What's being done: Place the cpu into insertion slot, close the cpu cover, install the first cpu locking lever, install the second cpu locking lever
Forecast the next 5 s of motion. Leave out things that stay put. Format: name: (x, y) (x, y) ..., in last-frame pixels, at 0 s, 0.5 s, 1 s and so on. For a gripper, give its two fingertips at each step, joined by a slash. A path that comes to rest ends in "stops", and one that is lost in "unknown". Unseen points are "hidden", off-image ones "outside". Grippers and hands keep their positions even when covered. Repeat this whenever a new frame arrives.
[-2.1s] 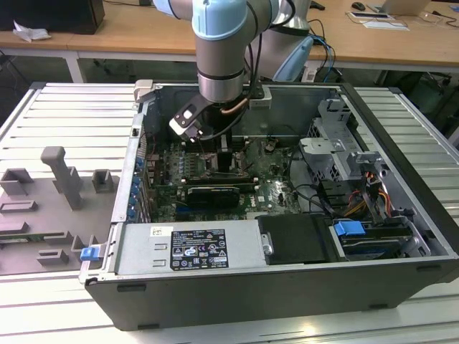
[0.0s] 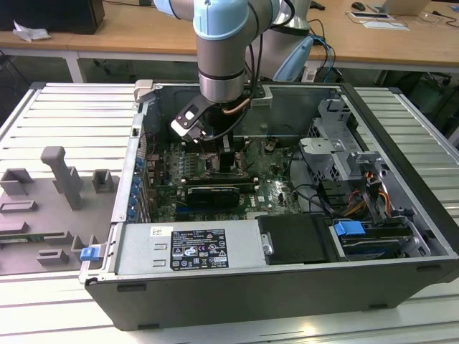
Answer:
gripper: (227, 181)/(224, 166) (227, 182)/(223, 165) (227, 181)/(223, 164) (226, 176)/(224, 166) (225, 170)/(225, 170) (225, 169)/(225, 169) (225, 168)/(225, 168) (226, 165)/(226, 165) (226, 160)/(226, 159) (226, 155)/(226, 154) (229, 155)/(229, 154)

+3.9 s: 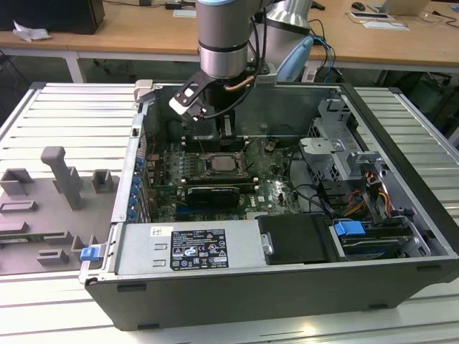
gripper: (226, 161)/(226, 160) (226, 155)/(226, 155) (229, 155)/(229, 154) (232, 154)/(232, 154) (235, 151)/(235, 150) (237, 148)/(237, 148) (245, 148)/(245, 148) (252, 149)/(252, 149) (255, 149)/(255, 149) (258, 149)/(258, 149) (261, 149)/(261, 149)

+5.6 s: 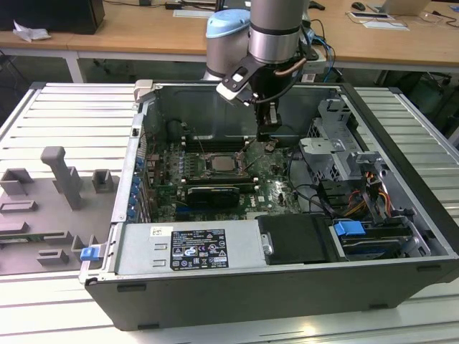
gripper: (264, 149)/(264, 149) (266, 149)/(266, 149) (269, 150)/(269, 149) (272, 150)/(272, 150) (273, 154)/(272, 154) (269, 155)/(269, 155) (267, 155)/(267, 155) (266, 155)/(266, 155) stops

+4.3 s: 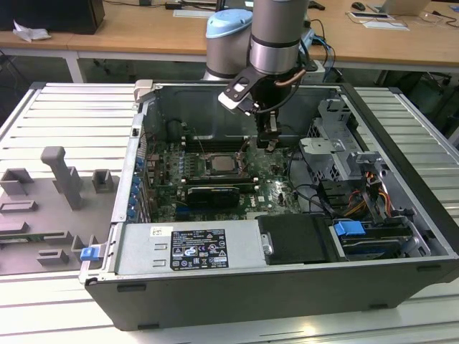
gripper: (264, 156)/(264, 155) (263, 156)/(263, 155) (262, 156)/(262, 155) (260, 156)/(260, 156) (259, 156)/(259, 156) (258, 156)/(258, 156) (258, 156)/(258, 156) (256, 156)/(256, 156) (254, 156)/(254, 156) stops

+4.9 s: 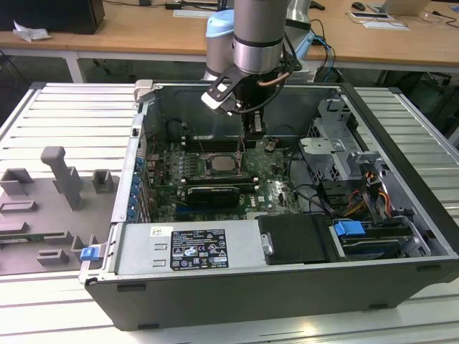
metal CPU socket cover: (239, 153) (235, 155) (232, 158) (228, 160) (224, 162) stops
gripper: (251, 156)/(251, 156) (249, 156)/(249, 156) (246, 157)/(246, 157) (233, 158)/(233, 158) (225, 159)/(225, 159) (222, 159)/(222, 159) (221, 155)/(221, 155) stops

